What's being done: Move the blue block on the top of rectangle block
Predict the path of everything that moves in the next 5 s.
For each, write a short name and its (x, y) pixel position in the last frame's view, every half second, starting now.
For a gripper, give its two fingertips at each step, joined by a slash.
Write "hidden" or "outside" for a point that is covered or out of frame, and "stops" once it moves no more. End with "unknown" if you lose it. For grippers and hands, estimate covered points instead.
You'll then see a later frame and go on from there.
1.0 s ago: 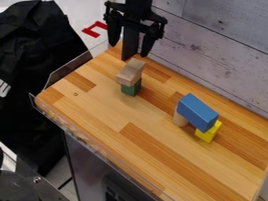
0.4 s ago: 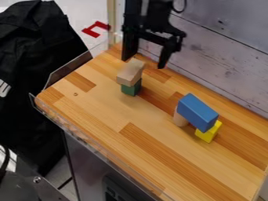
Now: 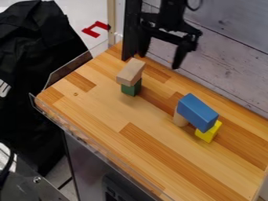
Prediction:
blue rectangular block: (198, 112) (198, 112) (198, 112) (198, 112) (198, 112) (198, 112) (197, 114) (197, 109) (180, 79) (145, 52) (125, 56)
black robot gripper: (142, 56)/(175, 68) (161, 65)/(196, 77) (171, 81)/(205, 86) (178, 96)/(210, 94) (179, 103)/(208, 99) (180, 111)/(206, 104) (183, 114)/(204, 107) (185, 108)/(204, 102) (169, 77)/(189, 75) (134, 50)/(156, 51) (116, 50)/(137, 56)

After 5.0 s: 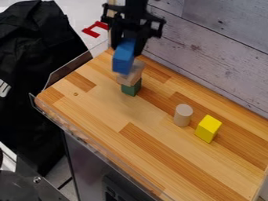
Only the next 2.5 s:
blue rectangular block: (125, 56) (128, 62) (129, 60) (131, 58) (131, 61) (131, 63)
black robot gripper: (116, 50)/(137, 56) (120, 55)/(140, 63) (122, 53)/(141, 61) (124, 52)/(143, 59) (121, 54)/(144, 63) (117, 56)/(146, 66)

